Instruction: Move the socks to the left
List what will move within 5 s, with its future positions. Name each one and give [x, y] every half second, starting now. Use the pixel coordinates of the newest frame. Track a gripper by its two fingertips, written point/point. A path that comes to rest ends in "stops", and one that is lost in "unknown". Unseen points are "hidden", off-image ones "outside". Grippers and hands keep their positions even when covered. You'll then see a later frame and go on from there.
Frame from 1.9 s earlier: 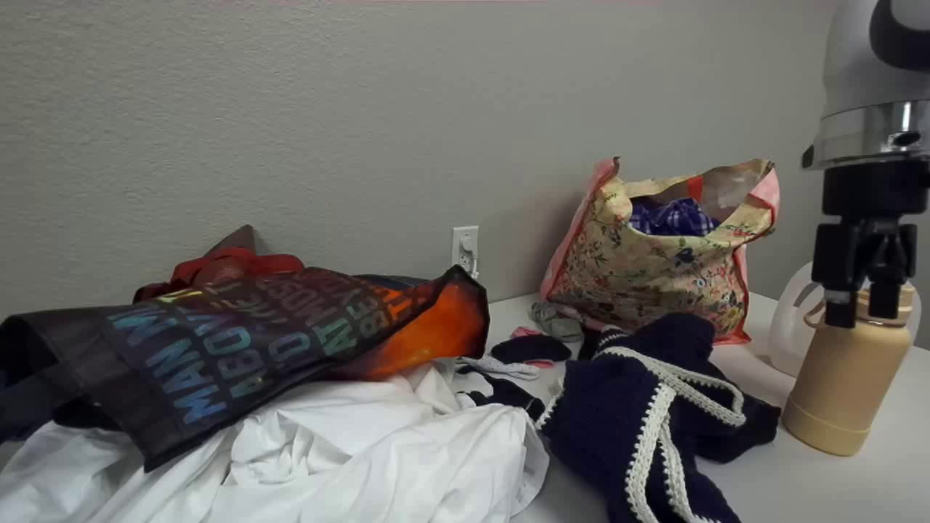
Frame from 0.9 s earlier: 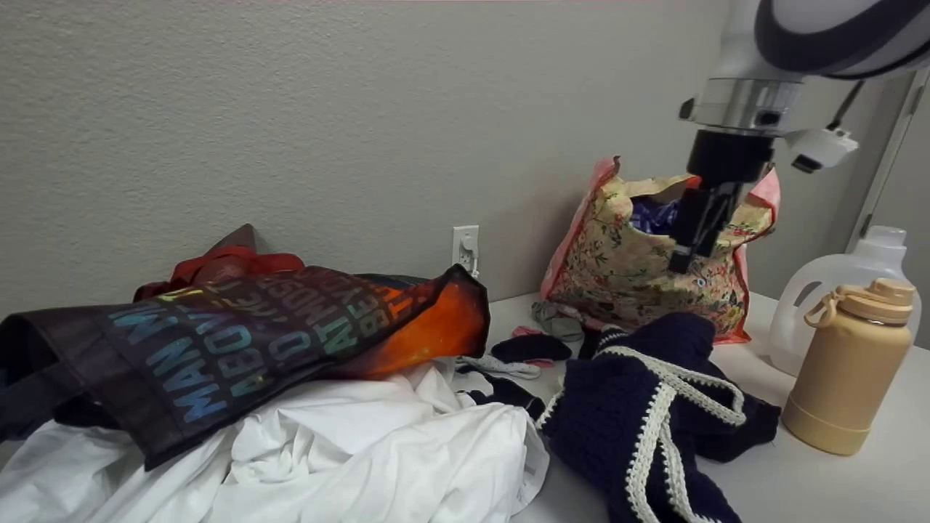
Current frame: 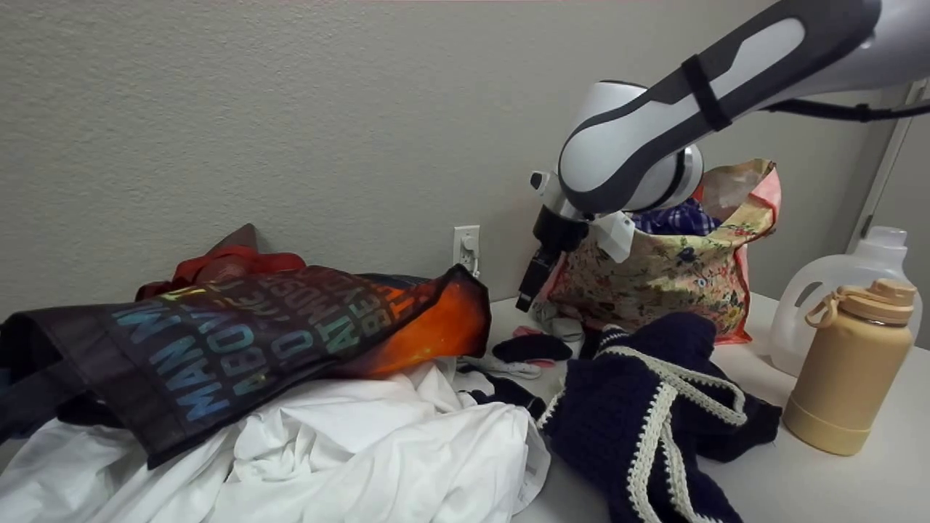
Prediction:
black sock with white trim: [504, 391] [504, 391] [504, 391] [505, 390] [508, 384] [502, 366] [460, 301] [418, 235] [359, 192] [286, 221] [296, 256]
light grey sock: [504, 368] [504, 368] [504, 368] [504, 368] [500, 366] [486, 347] [441, 269] [396, 190] [331, 132] [260, 168] [276, 235]
black sock: [530, 349] [530, 349] [530, 349] [530, 349] [527, 349] [513, 336] [457, 273] [401, 210] [327, 166] [256, 195] [275, 237]
gripper: [537, 284]/[524, 307] [525, 307]/[511, 329] [519, 337]/[505, 359] [517, 356]/[502, 380] [505, 361]/[496, 373] [504, 361]/[502, 364] [499, 301]/[496, 302] [449, 212]/[445, 211] [352, 131]/[347, 129] [289, 179]/[275, 177] [360, 211]/[328, 213]

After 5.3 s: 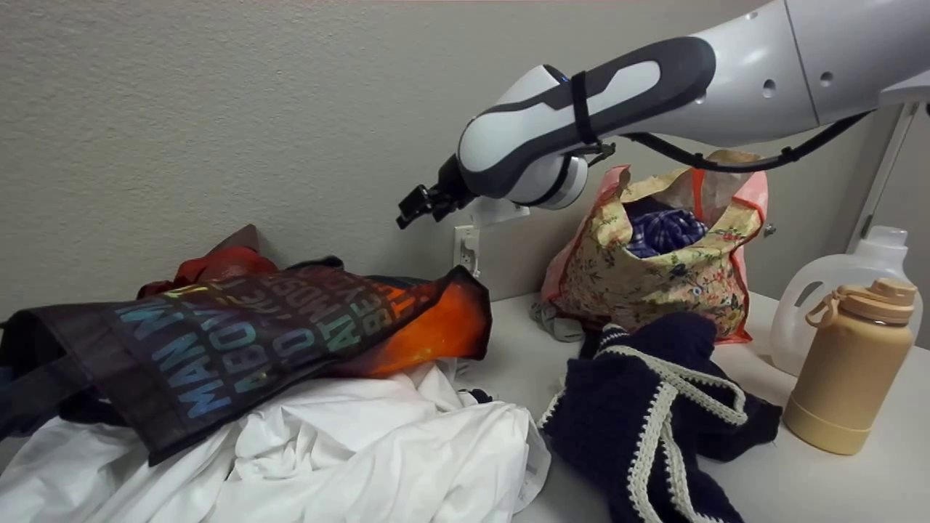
pink and white sock: hidden hidden hidden hidden hidden hidden [443, 222] [368, 192] hidden hidden hidden
gripper: [435, 217]/[403, 224] [489, 246]/[459, 256] [486, 280]/[457, 292] [483, 332]/[454, 347] [467, 348]/[455, 355] [465, 340]/[462, 341] [454, 262]/[452, 263] [379, 205]/[376, 205] [294, 226]/[283, 228] [342, 253]/[309, 265] [425, 255]/[392, 269]

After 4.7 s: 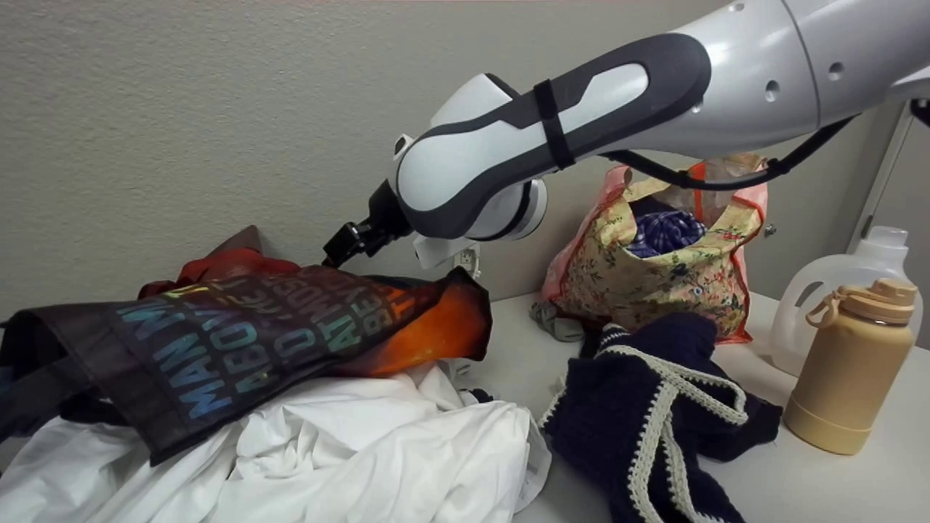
gripper: [368, 251]/[332, 267] [451, 260]/[419, 273] [483, 294]/[451, 306] [487, 313]/[455, 325] [481, 313]/[450, 323] [468, 318]/[456, 321] [459, 321]/[458, 322] [465, 320]/[451, 324] [470, 315]/[440, 327] stops

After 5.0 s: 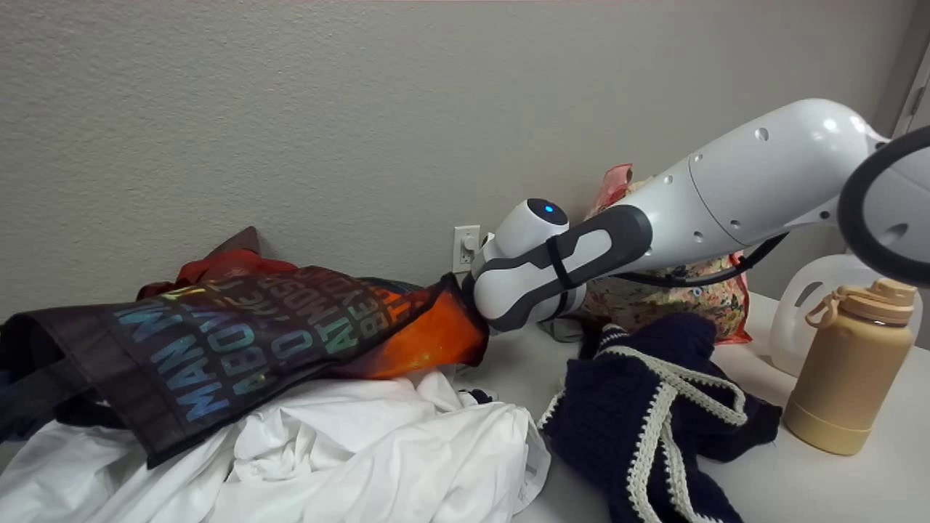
long navy sock: hidden hidden hidden hidden hidden hidden hidden hidden [459, 314] [462, 287] [451, 251]
gripper: [470, 315]/[439, 327] [472, 320]/[442, 331] [469, 315]/[442, 326] [454, 321]/[434, 330] [445, 320]/[441, 323] [458, 319]/[456, 320] [476, 311]/[475, 312] [478, 283]/[477, 284] [485, 262]/[484, 263] [497, 233]/[496, 234] [466, 185]/[465, 185]

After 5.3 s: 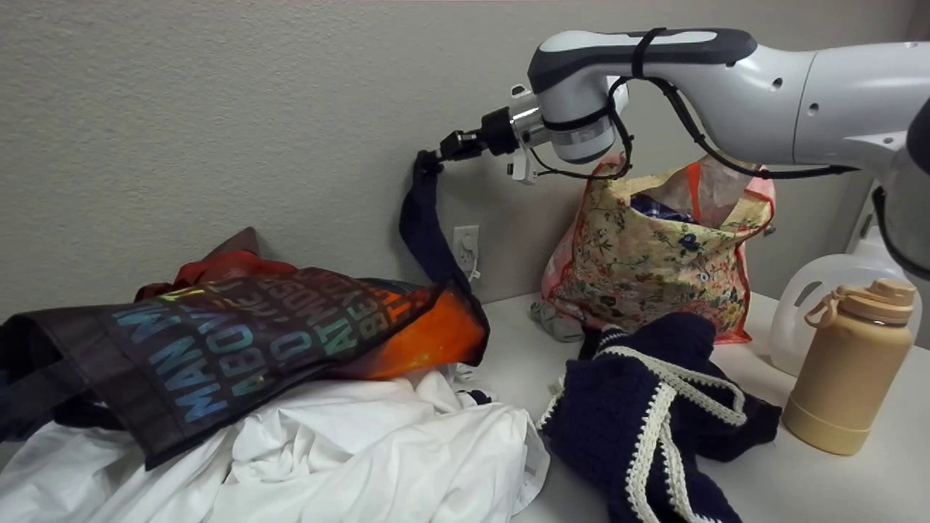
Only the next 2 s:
gripper: [430, 161]/[429, 161] [360, 157]/[359, 157] [355, 187]/[345, 186] [416, 215]/[399, 226] [455, 212]/[437, 225]

